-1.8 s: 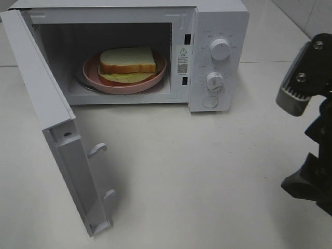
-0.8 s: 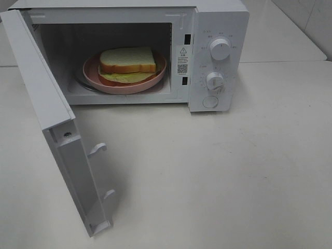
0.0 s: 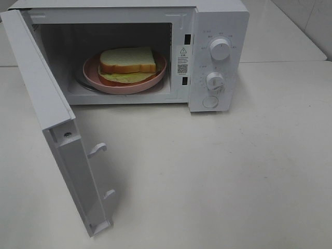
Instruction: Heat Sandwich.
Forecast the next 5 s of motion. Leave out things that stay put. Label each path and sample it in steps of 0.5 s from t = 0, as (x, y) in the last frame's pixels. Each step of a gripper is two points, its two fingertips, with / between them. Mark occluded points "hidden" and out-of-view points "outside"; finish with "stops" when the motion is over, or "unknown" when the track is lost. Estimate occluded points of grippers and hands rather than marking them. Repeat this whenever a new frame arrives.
white microwave door: (53, 119) (53, 119) (53, 119) (53, 119) (53, 119) (53, 119) (53, 119) (53, 119) (53, 119) (53, 119) (71, 102)

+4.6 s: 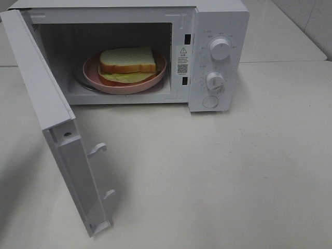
white microwave door: (53, 119) (75, 97) (97, 75) (107, 66) (107, 64) (107, 63) stops
left gripper: outside outside (92, 56)/(96, 59) (105, 53)/(110, 56) (128, 47)/(133, 49) (150, 41)/(155, 43) (160, 39)/(165, 41) (161, 40)/(166, 42) (155, 56)/(160, 59) (144, 84)/(150, 87) (130, 151)/(136, 147)

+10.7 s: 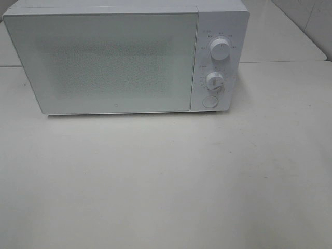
right gripper: outside outside (308, 35)/(329, 25) (270, 46)/(298, 44) (246, 66)/(270, 68) (226, 84)/(250, 88) (216, 88)/(243, 92) (209, 85)/(238, 88) (201, 82)/(233, 85) (198, 80)/(230, 82) (197, 80)/(230, 81)

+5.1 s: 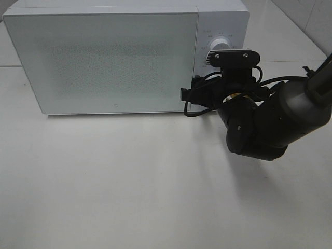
right gripper: (197, 79)/(230, 81) (205, 81)/(225, 81) (207, 80)/(224, 82) (208, 77)/(223, 84) (210, 75)/(221, 87) (213, 73)/(218, 89) (215, 72)/(215, 90) (215, 72)/(215, 90) (216, 69)/(214, 96) (217, 64)/(213, 105) (225, 64)/(221, 106)

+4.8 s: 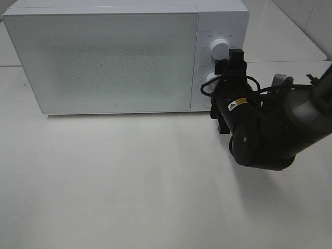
right gripper: (218, 63)/(214, 106) (234, 64)/(232, 106) (238, 86)/(247, 122) (221, 121)/(237, 132) (227, 160)/(235, 153) (252, 179)/(258, 173) outside outside outside outside outside

